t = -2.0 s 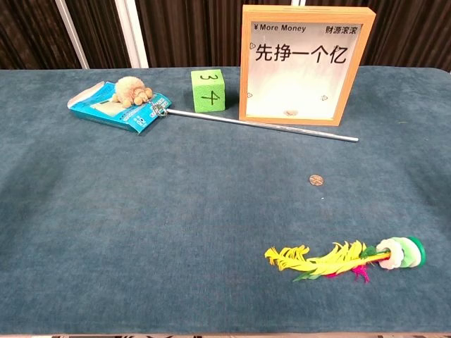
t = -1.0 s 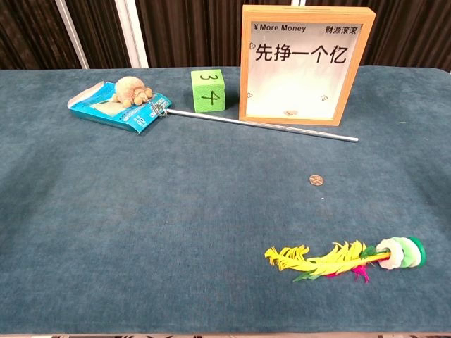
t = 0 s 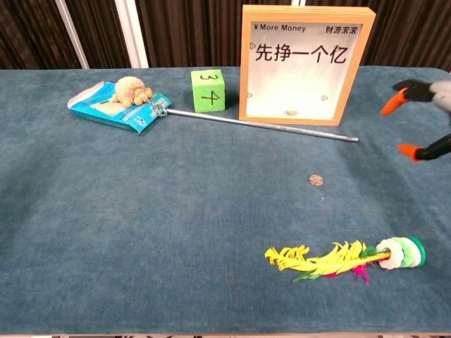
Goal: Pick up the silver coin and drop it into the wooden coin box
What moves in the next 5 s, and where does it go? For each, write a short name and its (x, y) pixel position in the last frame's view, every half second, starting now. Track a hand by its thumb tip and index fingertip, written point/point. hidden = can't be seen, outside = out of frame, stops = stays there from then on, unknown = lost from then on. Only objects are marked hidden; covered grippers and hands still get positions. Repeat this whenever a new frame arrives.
silver coin: (316, 180) (316, 180) (316, 180) (316, 180) (316, 180) (316, 180) (316, 180) (318, 182) (320, 174) (324, 157) (333, 121)
robot hand with orange fingertips: (400, 147)/(383, 113) (359, 175)/(348, 148) (335, 179)/(325, 158) (329, 188)/(319, 172) (325, 190)/(315, 176) (321, 191)/(312, 177) (317, 188)/(312, 178) (316, 186)/(315, 179) (316, 177)/(318, 173) (321, 160)/(323, 155) (344, 100)/(346, 95)

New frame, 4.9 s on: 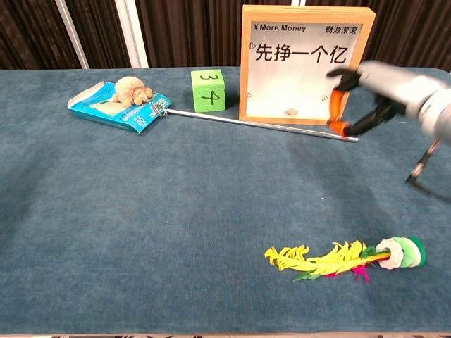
silver coin: (333, 121) hidden hidden hidden hidden (309, 2) hidden (308, 3) (310, 5) stops
robot hand with orange fingertips: (332, 125)/(334, 119) (392, 3)/(394, 0) outside outside outside (309, 1)/(309, 0) outside (308, 1)/(309, 0) (311, 4)/(310, 0) stops

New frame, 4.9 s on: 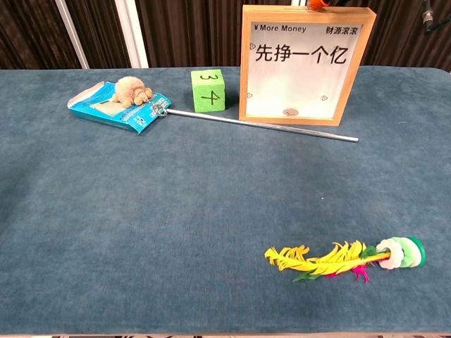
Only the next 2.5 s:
silver coin: (312, 6) (314, 8) (316, 110) stops

